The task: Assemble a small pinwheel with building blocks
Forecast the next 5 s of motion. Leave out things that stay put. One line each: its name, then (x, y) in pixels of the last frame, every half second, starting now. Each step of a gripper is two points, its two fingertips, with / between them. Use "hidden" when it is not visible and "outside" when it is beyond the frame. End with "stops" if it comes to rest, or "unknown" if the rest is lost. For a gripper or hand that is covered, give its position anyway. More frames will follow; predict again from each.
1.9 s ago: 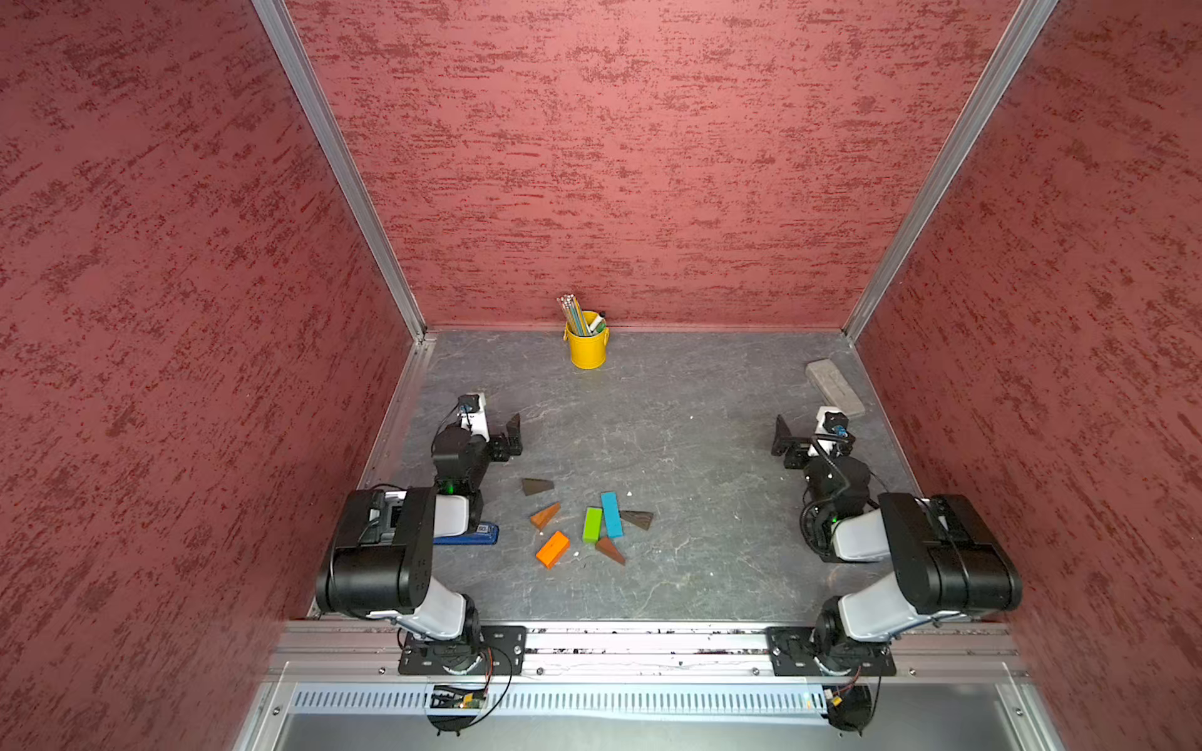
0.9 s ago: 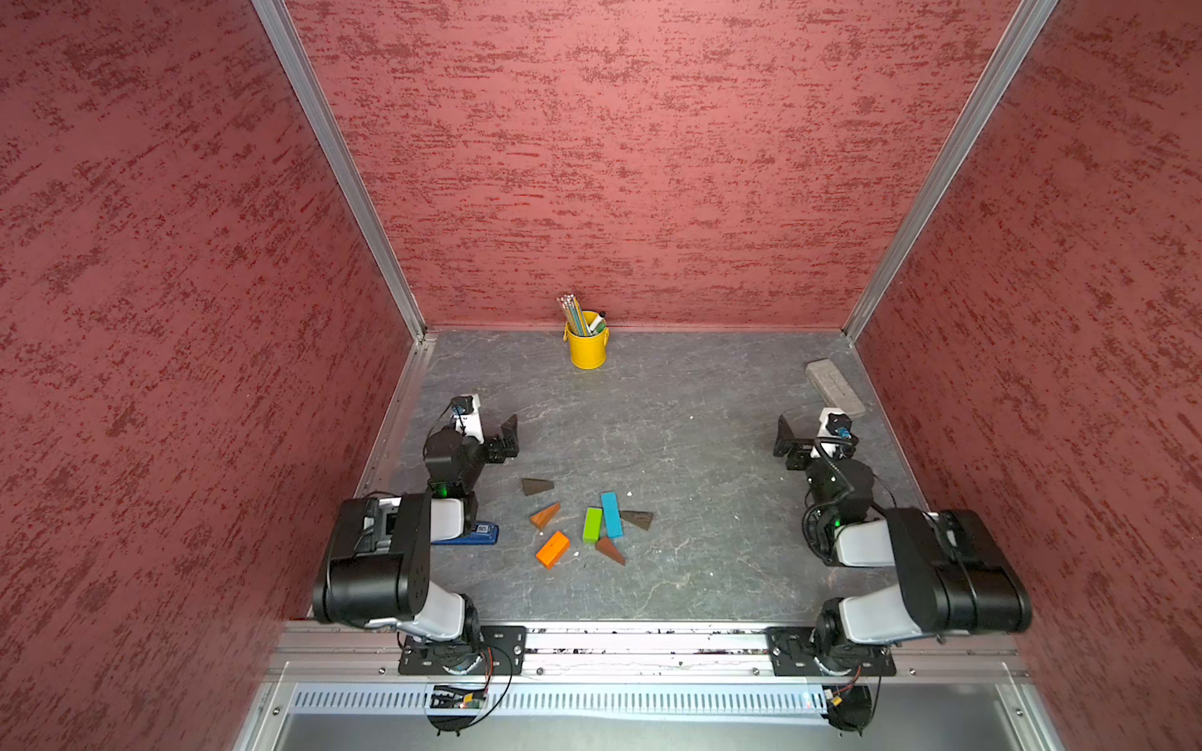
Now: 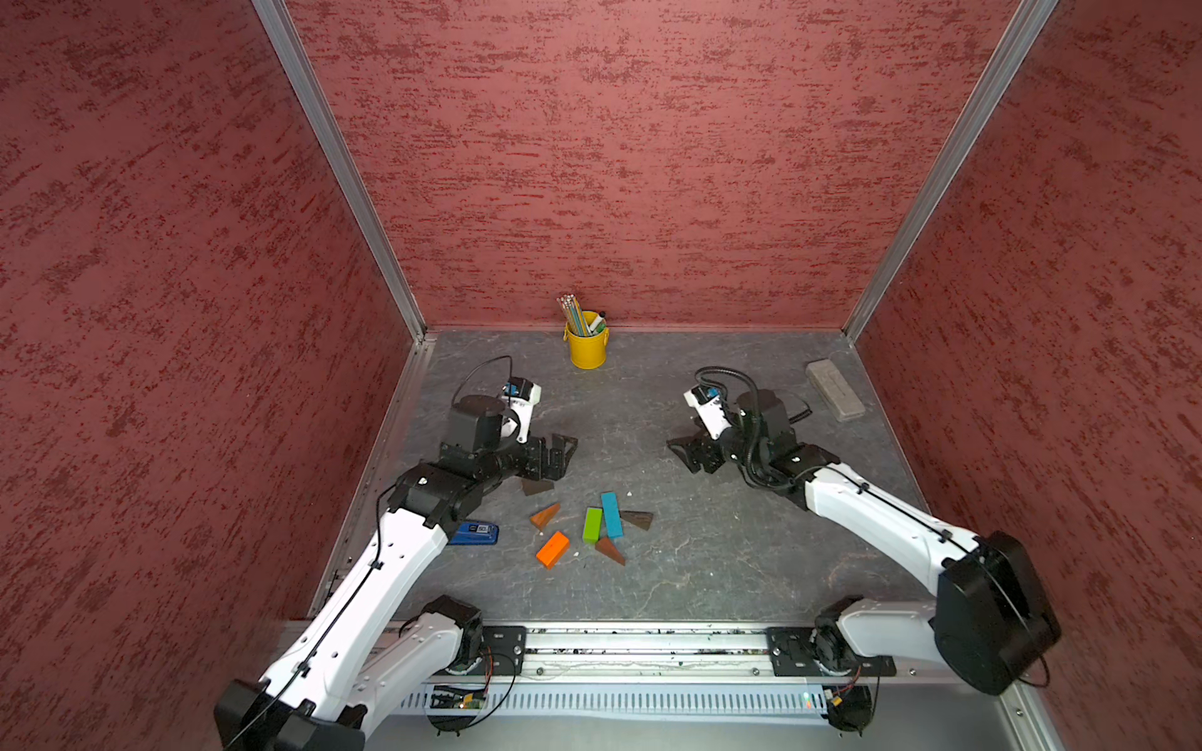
green rectangular block: (592, 524) (592, 524) hidden hidden hidden hidden (594, 509) hidden (661, 451) (660, 458) (659, 461)
robot's left gripper: (529, 433)/(574, 442) (430, 437)/(478, 409) (424, 490)/(470, 460) (416, 487)/(471, 475) (414, 484)/(471, 477) (417, 484)/(473, 476) (418, 477)/(474, 470) (465, 464)/(506, 452) (515, 456)/(556, 449) (504, 452)/(547, 446) (503, 448)/(547, 444)
robot's right gripper: (667, 444)/(692, 422) (595, 485)/(617, 465) (576, 532)/(600, 518) (580, 527)/(602, 517) (584, 526)/(606, 517) (580, 524)/(599, 516) (581, 502)/(593, 497) (633, 434)/(642, 427) (665, 455)/(665, 444) (660, 462)/(657, 450) (659, 466)/(658, 454)

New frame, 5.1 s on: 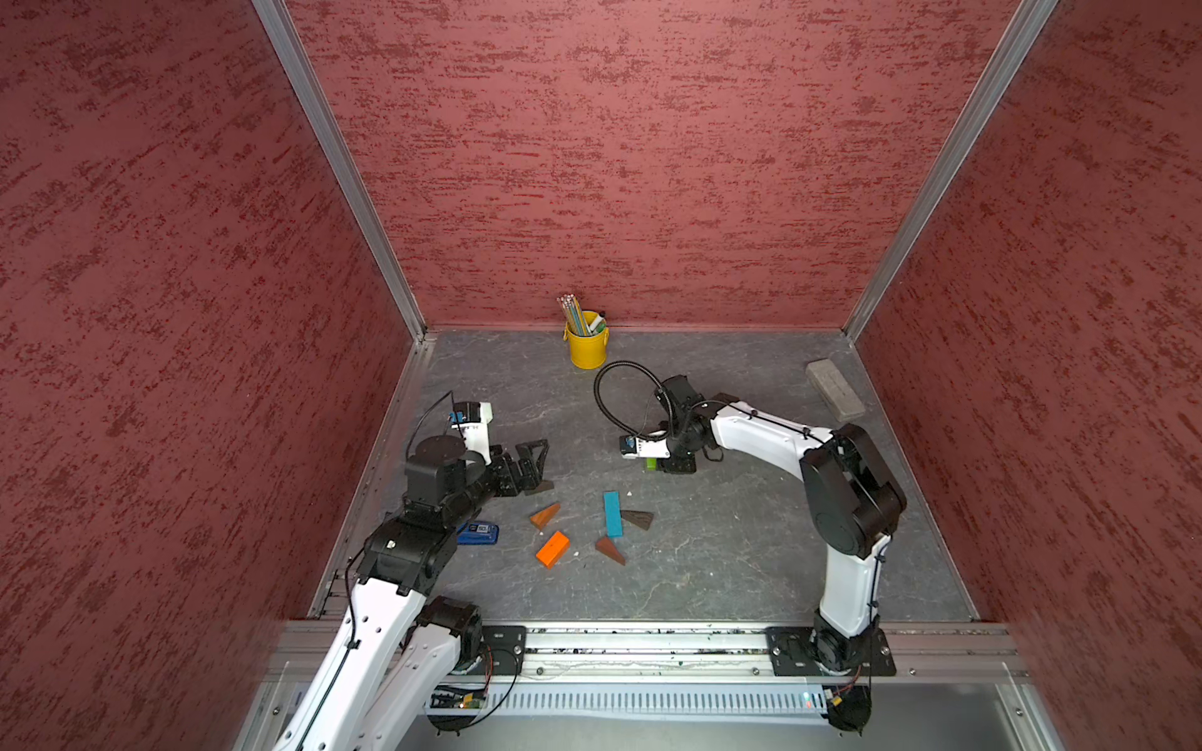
orange rectangular block: (552, 548) (552, 548) (552, 548) (552, 548) (552, 548) (552, 548) hidden hidden hidden (627, 446) (654, 416)
robot's left gripper: (502, 448)/(547, 444) (501, 447)/(545, 444) (459, 437)/(506, 428) (425, 471)/(468, 451) (446, 492)/(485, 463) (447, 531)/(485, 490) (443, 531)/(482, 491) (440, 531)/(479, 491) (437, 519)/(478, 482) (486, 454)/(525, 429) (547, 438)/(590, 426)
robot's right gripper: (659, 468)/(658, 454) (659, 473)/(656, 441) (621, 509)/(615, 470) (570, 550)/(557, 518) (563, 559)/(548, 529) (559, 557)/(544, 529) (558, 554)/(550, 541) (567, 559)/(558, 545) (576, 530)/(568, 515) (638, 445)/(637, 431) (660, 419)/(661, 406)

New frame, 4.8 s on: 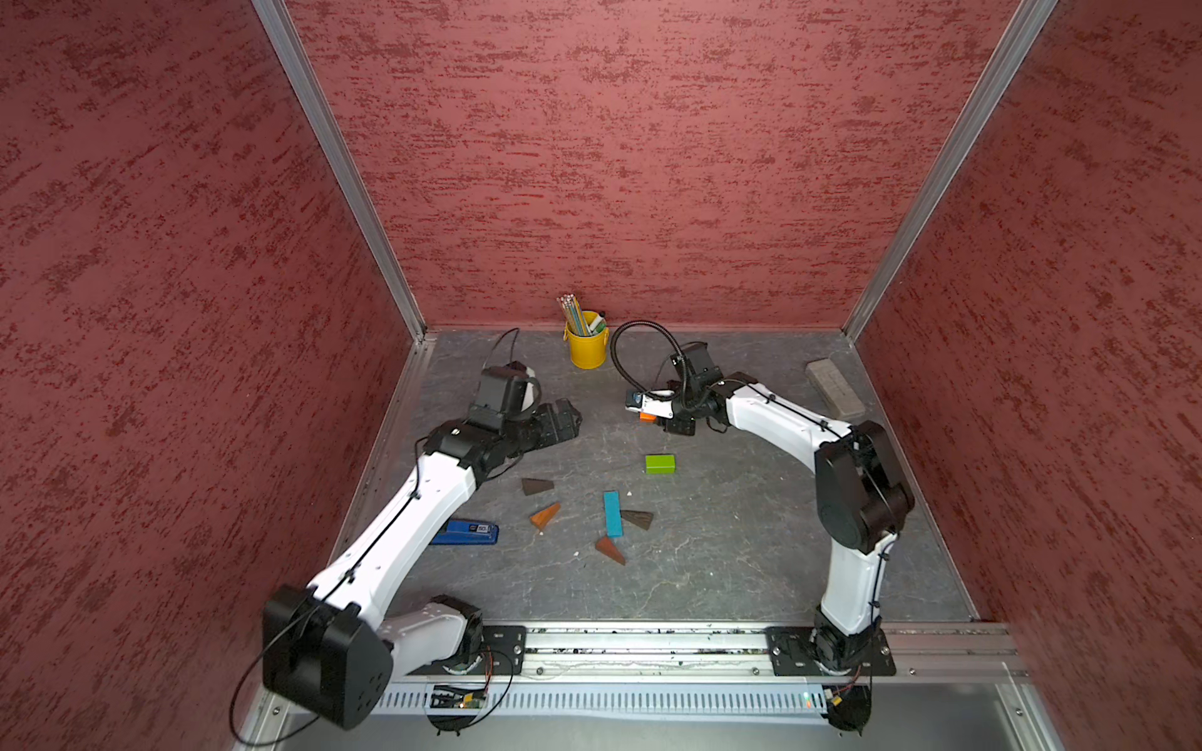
orange rectangular block: (652, 413) (658, 421) (664, 428) stops
robot's left gripper: (537, 432)/(579, 417) (562, 446)/(600, 435) (588, 446)/(619, 436) (593, 445)/(623, 435) (606, 443)/(633, 434) (631, 435)/(650, 428) (643, 426)/(654, 422) (646, 430)/(655, 427) stops
robot's right gripper: (656, 421)/(657, 408) (669, 428)/(669, 415) (670, 436)/(671, 424) (668, 442)/(669, 423) (680, 423)/(687, 404) (679, 440)/(695, 436) (673, 426)/(687, 427) stops

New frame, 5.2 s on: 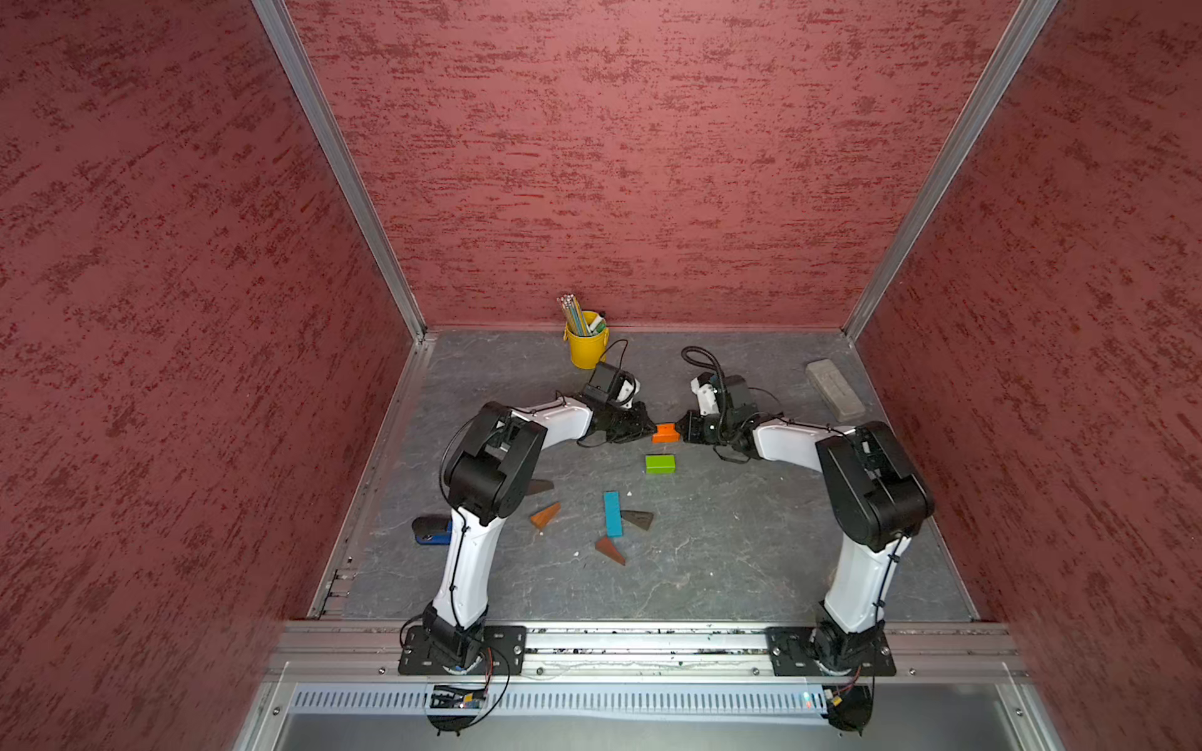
robot's left gripper: (652, 432)/(658, 430) (649, 434)/(653, 433) (644, 440)/(648, 439) (643, 442)/(647, 441) (645, 449)/(649, 448) (645, 452)/(650, 451) (646, 455)/(655, 453) (644, 449)/(654, 447) (619, 443)/(631, 440) (533, 404)/(558, 413) (520, 449)/(533, 478)
robot's right gripper: (674, 426)/(678, 426) (669, 427)/(673, 427) (663, 431)/(667, 431) (664, 446)/(669, 446) (664, 450)/(670, 450) (665, 450)/(671, 450) (662, 452)/(672, 452) (660, 451)/(670, 451) (668, 426)/(683, 425) (660, 424)/(683, 410) (629, 446)/(646, 430)

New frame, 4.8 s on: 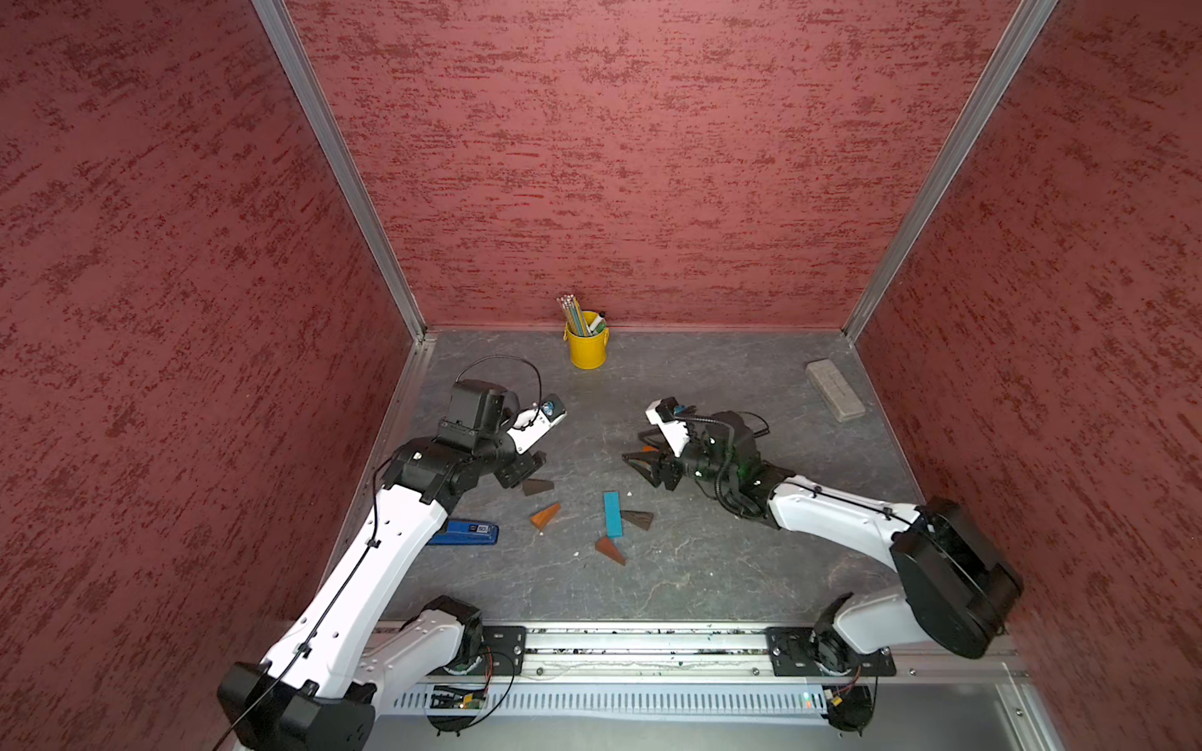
robot's left gripper: (522, 427)/(542, 456) (518, 463)/(529, 494) (517, 466)/(528, 497) (516, 469)/(527, 500) (517, 469)/(527, 501) (516, 471)/(526, 502) (516, 472)/(526, 504) (521, 463)/(520, 492) (530, 470)/(525, 495) stops
robot's right gripper: (625, 453)/(640, 434) (676, 452)/(690, 448) (686, 473)/(698, 471) (681, 472)/(692, 470) (677, 471)/(688, 469) (674, 469)/(685, 467) (682, 463)/(696, 460) (683, 457)/(714, 441) (672, 467)/(700, 436) stops

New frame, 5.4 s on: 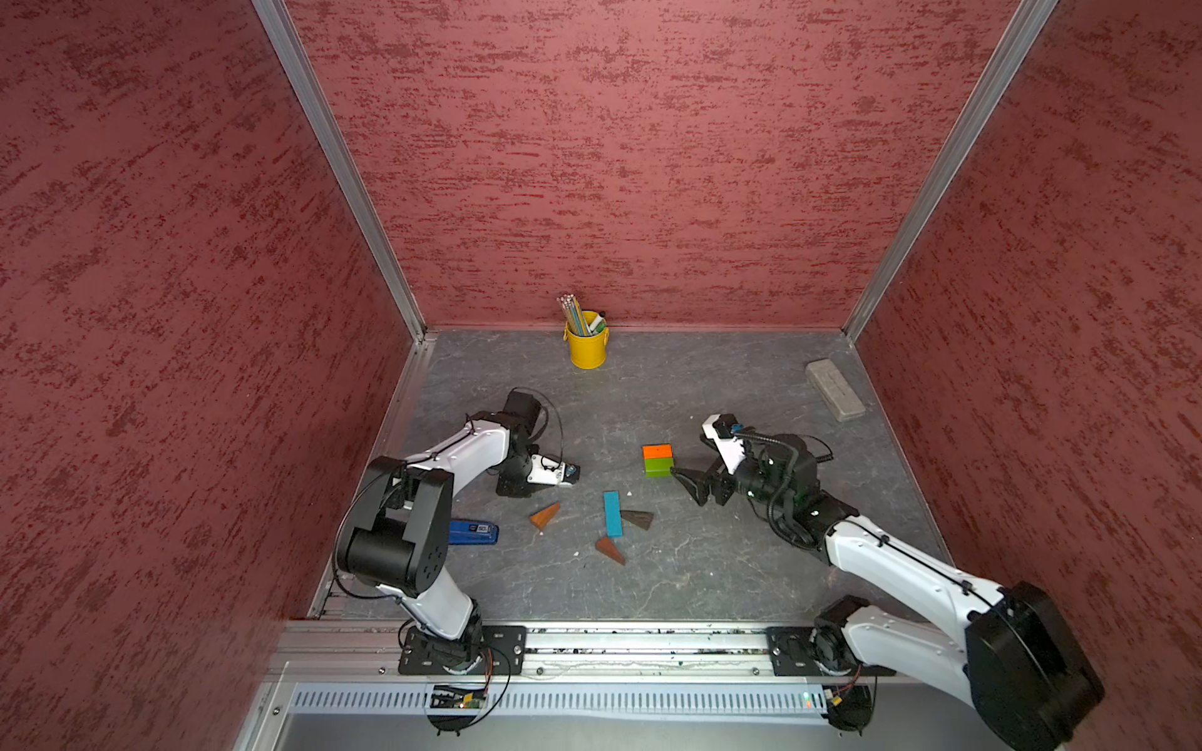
robot's left gripper: (530, 480)/(528, 493) (532, 474)/(530, 485) (541, 441)/(540, 452) (602, 414)/(597, 424) (622, 420)/(615, 428) (627, 425)/(620, 432) (629, 427)/(622, 435) (633, 422)/(624, 432) stops
robot's right gripper: (670, 470)/(698, 438) (671, 463)/(699, 431) (687, 460)/(719, 422) (684, 490)/(706, 443) (687, 505)/(703, 455) (688, 510)/(703, 458) stops

